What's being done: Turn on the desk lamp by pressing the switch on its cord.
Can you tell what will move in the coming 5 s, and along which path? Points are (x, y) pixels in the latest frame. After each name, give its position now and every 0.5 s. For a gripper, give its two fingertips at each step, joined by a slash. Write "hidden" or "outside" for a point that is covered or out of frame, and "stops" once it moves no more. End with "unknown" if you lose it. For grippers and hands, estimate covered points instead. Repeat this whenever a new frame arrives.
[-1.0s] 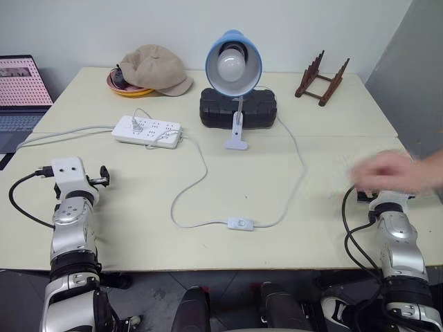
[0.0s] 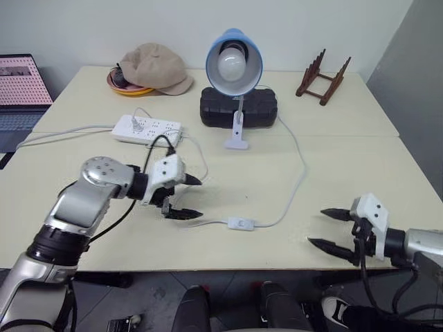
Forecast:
white inline cord switch: (241, 224) (241, 224) (241, 223) (240, 222) (264, 169) (269, 168) (270, 168) stops
left gripper: (202, 183)/(204, 214) (224, 197)/(221, 223) (232, 207)/(229, 225) (238, 215)/(235, 228) (256, 166)/(261, 177) (263, 164)/(268, 176) (263, 163)/(269, 176) (265, 165)/(270, 177) (265, 168)/(270, 180) stops
right gripper: (307, 239)/(320, 211) (301, 245)/(313, 216) (301, 245)/(315, 217) (300, 243)/(315, 216) (282, 188)/(294, 181) (265, 163)/(262, 156) (264, 167)/(261, 160) (267, 170)/(264, 164) (267, 175)/(263, 169) (265, 177)/(262, 171) (264, 179)/(261, 173)

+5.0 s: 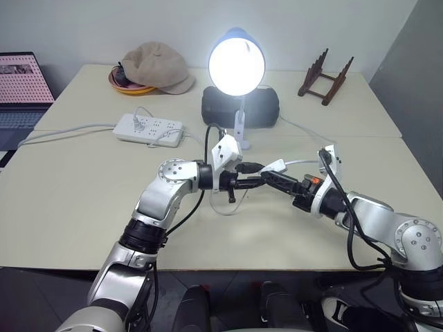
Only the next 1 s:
white inline cord switch: (273, 168) (262, 179) (261, 187)
left gripper: (266, 167)/(268, 181) (255, 176)/(260, 187) (245, 175)/(249, 194)
right gripper: (264, 179)/(261, 173) (294, 188)/(316, 171) (291, 210)/(309, 183)

